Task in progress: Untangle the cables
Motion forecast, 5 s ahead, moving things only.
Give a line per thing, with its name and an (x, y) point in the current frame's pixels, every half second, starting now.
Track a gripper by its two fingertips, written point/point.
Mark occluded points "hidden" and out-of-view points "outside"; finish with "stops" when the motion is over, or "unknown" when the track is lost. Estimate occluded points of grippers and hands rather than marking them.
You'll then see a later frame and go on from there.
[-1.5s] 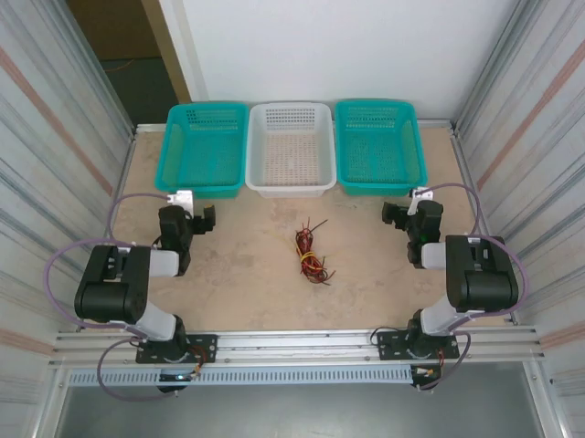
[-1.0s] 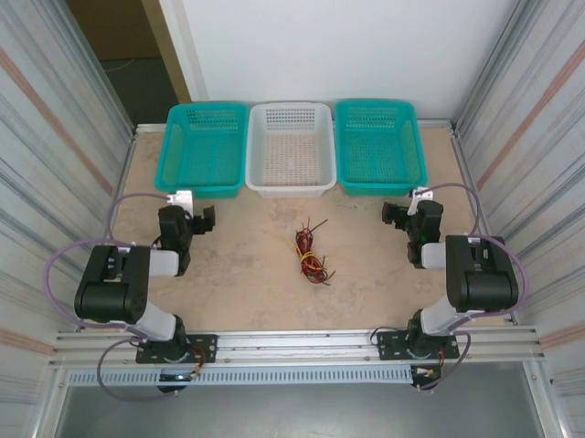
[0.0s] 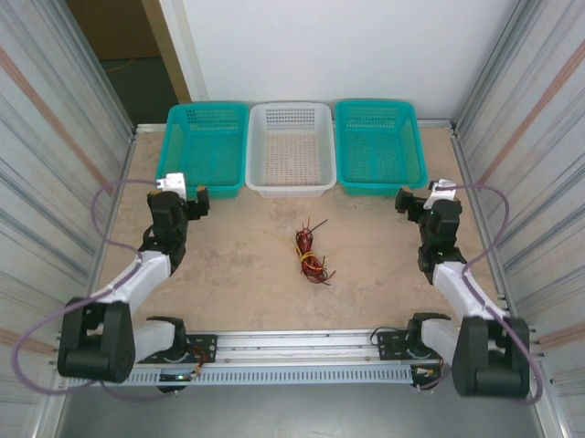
tangled cable bundle: (311, 257) (311, 257) (311, 257) (311, 260) (313, 258) (297, 236) (282, 245) (281, 245) (271, 226) stops
yellow cable: (305, 255) (305, 255) (305, 255) hidden hidden (291, 232) (277, 243) (276, 244) (264, 223) stops
black cable: (311, 250) (311, 250) (311, 250) hidden hidden (295, 230) (280, 239) (278, 237) (267, 217) (270, 214) (271, 214)
red cable: (311, 257) (311, 257) (311, 257) (311, 260) (313, 258) (297, 236) (282, 245) (281, 245) (271, 226) stops
short red cable: (311, 257) (311, 257) (311, 257) (311, 260) (313, 258) (297, 236) (282, 245) (281, 245) (271, 226) stops
robot's left gripper: (165, 191)/(199, 189) (199, 215)/(227, 211) (225, 248)/(249, 243) (228, 251)/(251, 241) (239, 252)/(261, 241) (264, 242)/(284, 228) (275, 234)/(288, 226) (279, 229)/(282, 227) (268, 206)/(270, 204) (271, 197)/(271, 199) (272, 198)/(271, 200)
robot's right gripper: (407, 188)/(440, 195) (408, 199)/(435, 217) (310, 249)/(341, 246) (296, 266)/(318, 259) (312, 261)/(314, 260) (297, 250)/(299, 249) (284, 258)/(286, 256) (283, 258)/(285, 256) (313, 209)/(338, 200) (306, 206)/(316, 206) (297, 204)/(299, 205)

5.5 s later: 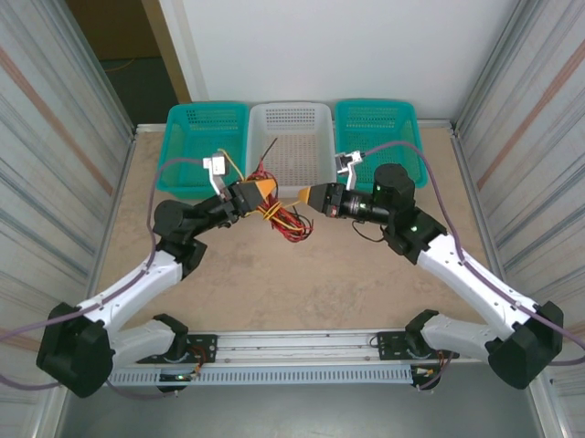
tangled cable bundle: (279, 209) (267, 189) (268, 192) (277, 211) (272, 214) (247, 202) (231, 208) (221, 224) (221, 240) (268, 247) (307, 237)
yellow cable: (271, 207) (270, 196) (275, 197) (285, 206) (286, 209) (278, 208) (306, 198) (360, 182) (402, 160) (398, 119) (391, 108)
black cable: (276, 198) (262, 181) (262, 185) (272, 202) (267, 205) (241, 195) (226, 202) (218, 219) (221, 235) (267, 243) (302, 236)
red cable: (279, 209) (269, 191) (270, 194) (278, 211) (272, 214) (247, 202) (231, 208) (221, 225) (221, 241) (268, 248) (304, 237)
short red cable: (279, 209) (267, 189) (268, 192) (277, 211) (272, 214) (247, 202) (231, 208) (221, 224) (221, 240) (269, 246) (309, 235)
robot's left gripper: (275, 183)/(274, 185) (274, 166)/(276, 167) (237, 174)/(241, 173) (273, 197)/(275, 198) (275, 191)/(276, 193) (233, 174)/(235, 173) (222, 197)/(225, 196) (205, 209)/(206, 207) (203, 227)/(205, 224) (264, 224)/(268, 222) (269, 233)/(292, 225)
robot's right gripper: (301, 193)/(301, 193) (289, 209)/(289, 209) (317, 205)/(317, 205) (336, 167)/(337, 167) (317, 201)/(317, 201) (315, 232)/(315, 232) (377, 186)/(378, 187) (420, 183)/(421, 184) (477, 157)/(477, 158) (492, 111)/(492, 111) (479, 98)/(480, 99)

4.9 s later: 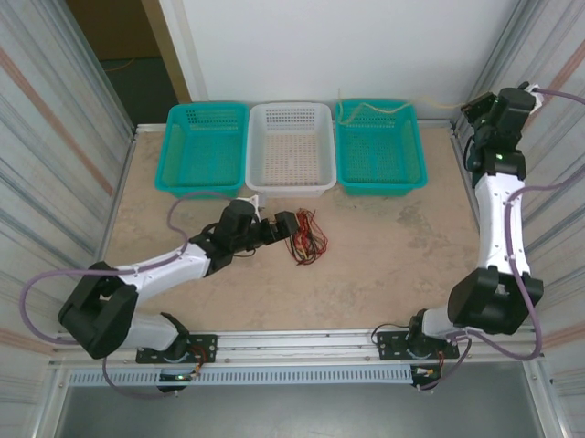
tangled cable bundle: (307, 237) (306, 234) (305, 234) (305, 234) (305, 234) (304, 233) (296, 238) (296, 245) stops
yellow cable: (392, 108) (385, 111) (385, 135) (388, 143) stops
black cable: (303, 236) (299, 233) (298, 233) (298, 233) (298, 233) (297, 232) (292, 235) (292, 240) (292, 225) (292, 224) (289, 226)
red cable: (305, 237) (299, 234) (298, 234) (298, 234) (298, 234) (297, 233) (290, 238) (290, 244) stops
short red cable: (309, 235) (308, 232) (308, 232) (308, 232) (308, 232) (307, 231) (298, 235) (298, 242) stops
robot's left gripper: (275, 230)/(297, 222) (250, 232)/(272, 228) (251, 237)/(273, 233) (247, 242)/(267, 237) (254, 245)/(269, 240) (256, 247)/(265, 243) (259, 248)/(266, 244) (261, 245)/(273, 239) (267, 216)/(278, 214) (276, 226)/(283, 225) (260, 211)/(273, 213)
robot's right gripper: (485, 100)/(485, 100) (472, 104)/(473, 104) (449, 131)/(456, 139) (432, 154)/(446, 166) (330, 216)/(347, 217) (321, 238)/(324, 238) (311, 228)/(311, 228) (315, 236)/(315, 236) (307, 217)/(308, 216) (304, 216)/(305, 216) (296, 224)/(297, 223)

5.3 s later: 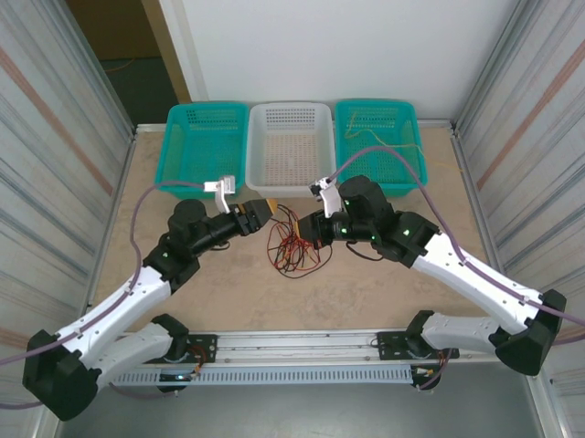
black cable: (286, 228) (282, 226) (277, 225) (267, 221) (234, 184) (219, 164) (216, 158) (215, 155) stops
red cable: (287, 245) (285, 245) (284, 245) (282, 243) (279, 241) (279, 241) (279, 241) (279, 241) (280, 241) (284, 238) (284, 215)
robot's left gripper: (265, 206)/(276, 204) (271, 216)/(278, 208) (275, 215)/(277, 212) (270, 216)/(270, 215) (244, 183)/(244, 183) (207, 130)/(219, 124) (212, 171)/(226, 164) (207, 239)/(218, 234) (212, 242)/(223, 236) (233, 243)/(242, 239) (245, 244)/(252, 241)
robot's right gripper: (295, 225)/(297, 225) (295, 225)/(295, 225) (289, 235)/(290, 235) (289, 235)/(307, 226) (298, 227)/(318, 223) (298, 231)/(316, 227) (287, 232)/(304, 227) (255, 247)/(270, 241) (263, 242)/(263, 242) (267, 224)/(268, 224) (274, 187)/(275, 186)

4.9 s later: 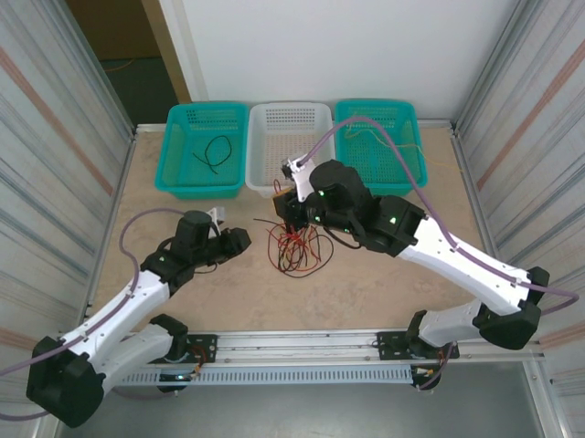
red cable: (286, 224) (275, 176) (307, 122) (301, 123) (284, 164) stops
robot's left gripper: (245, 242)/(251, 238) (251, 248)/(259, 245) (252, 245)/(260, 241) (246, 245)/(256, 240) (243, 243)/(256, 236) (244, 254)/(255, 247) (241, 259)/(252, 252) (245, 258)/(255, 251) (247, 257)/(257, 250) (251, 255)/(260, 249) (250, 249)/(261, 242)
robot's right gripper: (275, 198)/(275, 198) (284, 150)/(285, 149) (299, 92)/(299, 92) (296, 79)/(299, 78) (292, 206)/(313, 202) (286, 246)/(307, 236) (294, 241)/(308, 233) (296, 236)/(297, 236) (303, 235)/(318, 229) (309, 246)/(310, 245) (292, 243)/(293, 242)

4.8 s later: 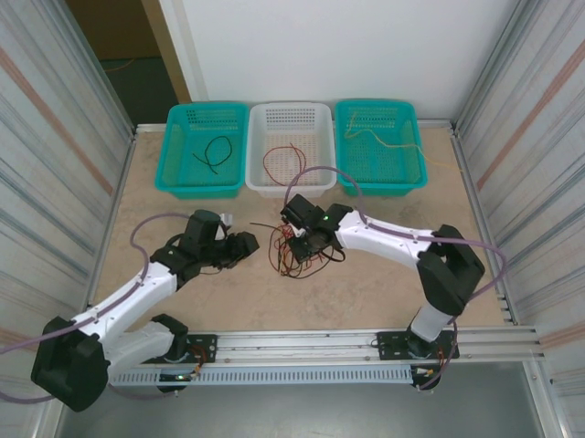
short red cable: (290, 241) (281, 233) (277, 218) (270, 220) (261, 225) (255, 228) (250, 232) (244, 231) (247, 236) (253, 230) (285, 173)
robot's left gripper: (250, 252)/(259, 246) (254, 242)/(264, 234) (259, 231)/(266, 224) (257, 220)/(265, 209) (251, 213)/(255, 206) (250, 211)/(250, 211) (246, 213)/(246, 213) (242, 211)/(242, 211) (235, 218)/(235, 218) (229, 222)/(242, 217) (223, 228)/(237, 222)
robot's right gripper: (300, 249)/(301, 248) (287, 240)/(288, 240) (279, 224)/(279, 224) (272, 223)/(272, 222) (262, 238)/(262, 237) (260, 243)/(260, 243) (248, 241)/(265, 230) (245, 239)/(248, 237) (250, 238)/(250, 238) (254, 230)/(254, 230) (280, 148)/(280, 147)

